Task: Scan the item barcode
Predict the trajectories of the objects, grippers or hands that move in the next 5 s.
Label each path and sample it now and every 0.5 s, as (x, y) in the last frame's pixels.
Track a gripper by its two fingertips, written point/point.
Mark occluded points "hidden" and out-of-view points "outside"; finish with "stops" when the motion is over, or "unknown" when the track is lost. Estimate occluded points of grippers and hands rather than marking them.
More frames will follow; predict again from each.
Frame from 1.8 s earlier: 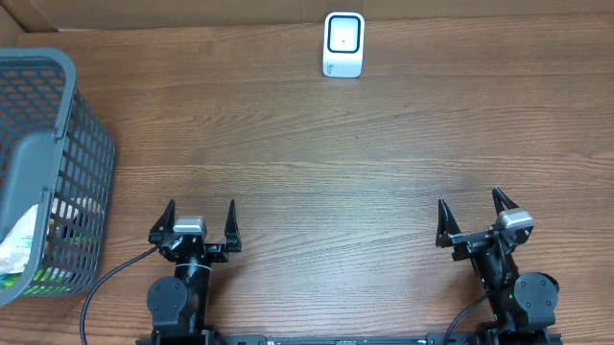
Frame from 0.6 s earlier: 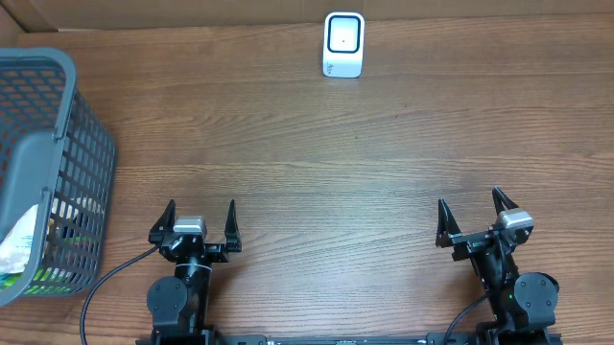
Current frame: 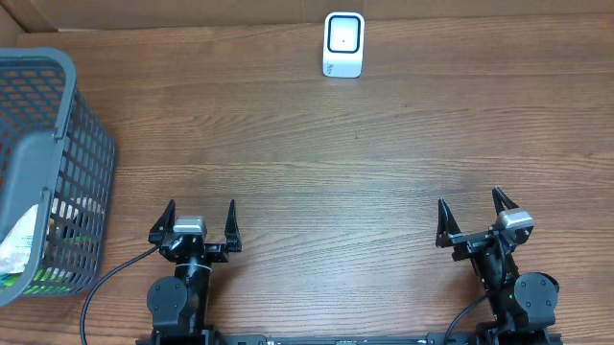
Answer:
robot's left gripper: (176, 202)/(227, 202) (176, 202)/(227, 201) (176, 202)/(227, 202) (176, 202)/(227, 202) (176, 202)/(227, 202) (173, 200)/(225, 199) (158, 182)/(215, 181) (151, 130)/(213, 135) (149, 120)/(212, 124) (80, 122)/(135, 101) outside
robot's right gripper: (441, 201)/(491, 190) (441, 201)/(491, 190) (441, 201)/(491, 190) (441, 201)/(491, 190) (441, 201)/(491, 190) (437, 203)/(486, 190) (444, 201)/(496, 184) (457, 176)/(516, 157) (430, 119)/(481, 111) (410, 127)/(452, 121) (410, 133)/(452, 128)

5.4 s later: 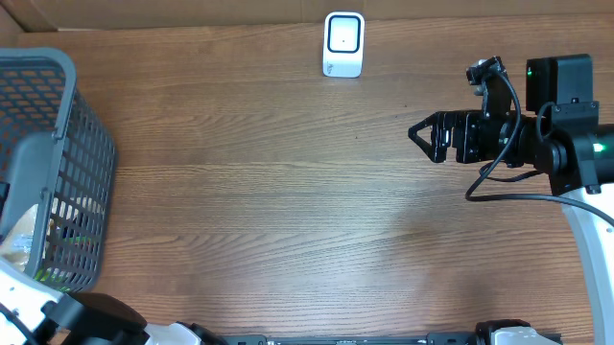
beige and brown snack bag: (40, 230) (40, 230) (43, 223) (45, 214) (46, 207) (46, 207) (47, 207) (50, 205) (50, 205) (49, 203) (50, 198)
robot's left gripper: outside (25, 271)/(32, 219) (41, 268)/(40, 220) (40, 230)/(40, 230) (8, 209)/(18, 173) (3, 188)/(44, 159) (30, 205)/(60, 183) (52, 195)/(52, 194) outside (44, 224)/(73, 183) (65, 220)/(73, 210)

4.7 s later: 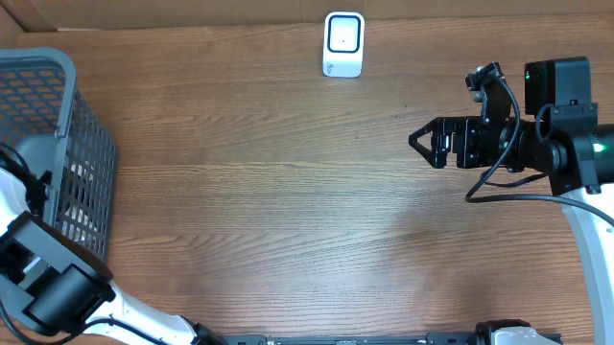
beige and brown snack bag: (49, 201) (50, 196) (46, 171) (39, 159) (33, 161) (33, 161) (35, 161) (31, 159) (16, 136) (21, 108) (117, 131)
robot's left gripper: (56, 231)/(84, 193) (77, 215)/(77, 215) (9, 157)/(9, 157) outside outside (3, 176)/(32, 137) (30, 198)/(59, 163) (51, 178)/(52, 176) outside outside (180, 42)/(184, 41)

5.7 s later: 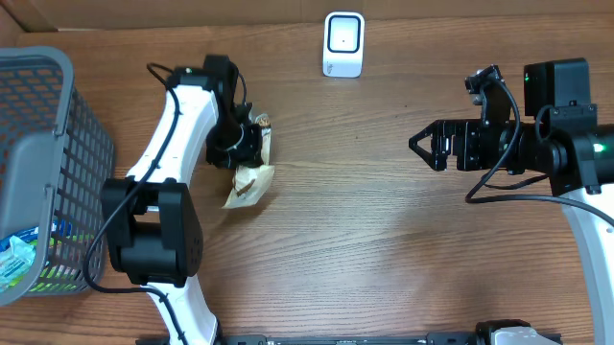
beige and brown snack bag: (250, 163) (253, 167) (253, 187) stops
teal packet: (14, 261) (14, 261) (14, 261) (14, 261) (14, 261) (14, 261) (14, 261) (14, 261) (14, 261) (18, 246) (64, 191)
blue snack packet: (31, 236) (31, 236) (31, 236) (31, 236) (31, 236) (31, 236) (31, 236) (31, 236) (31, 236) (28, 223) (27, 215)
robot's left gripper: (251, 166)/(254, 166) (250, 170)/(264, 168) (237, 144)/(267, 141) (133, 80)/(173, 71) outside/(5, 166) (1, 243)/(28, 192) (13, 260)/(36, 213) outside/(7, 235) (12, 284)/(25, 245) (29, 250)/(30, 248) (19, 167)/(20, 166)

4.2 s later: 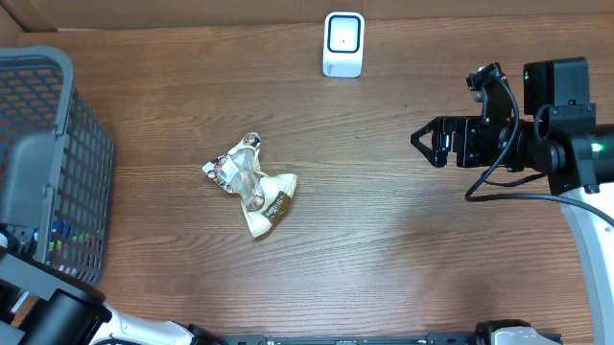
beige and brown snack bag: (251, 185) (251, 185) (251, 185) (251, 185) (253, 190) (256, 196) (255, 198) (251, 194) stops
teal packet: (14, 261) (21, 236) (93, 162) (164, 88) (212, 109) (254, 155) (283, 182) (292, 180) (297, 179) stops
blue snack packet: (31, 236) (27, 214) stops
robot's left gripper: (20, 265)/(23, 258) (30, 221)/(30, 220) (29, 120)/(30, 118) (165, 72)/(167, 71) (259, 132)/(261, 132) (287, 164)/(288, 164) (272, 177)/(305, 173) (249, 95)/(287, 91) (83, 125)/(116, 102) outside/(11, 147) outside

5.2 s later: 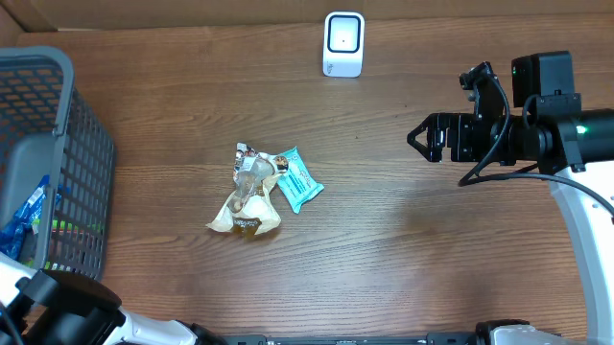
blue snack packet: (27, 218) (27, 218) (27, 218) (31, 221) (38, 225) (41, 227) (41, 227) (40, 227) (37, 227) (42, 226) (53, 217)
robot's left gripper: outside outside (0, 206)/(18, 164) (33, 201)/(63, 177) (43, 203)/(68, 184) (34, 203)/(56, 166) (49, 231)/(61, 193) (54, 236)/(58, 212) (58, 226)/(58, 221) (64, 222)/(65, 219) (76, 205)/(76, 204)

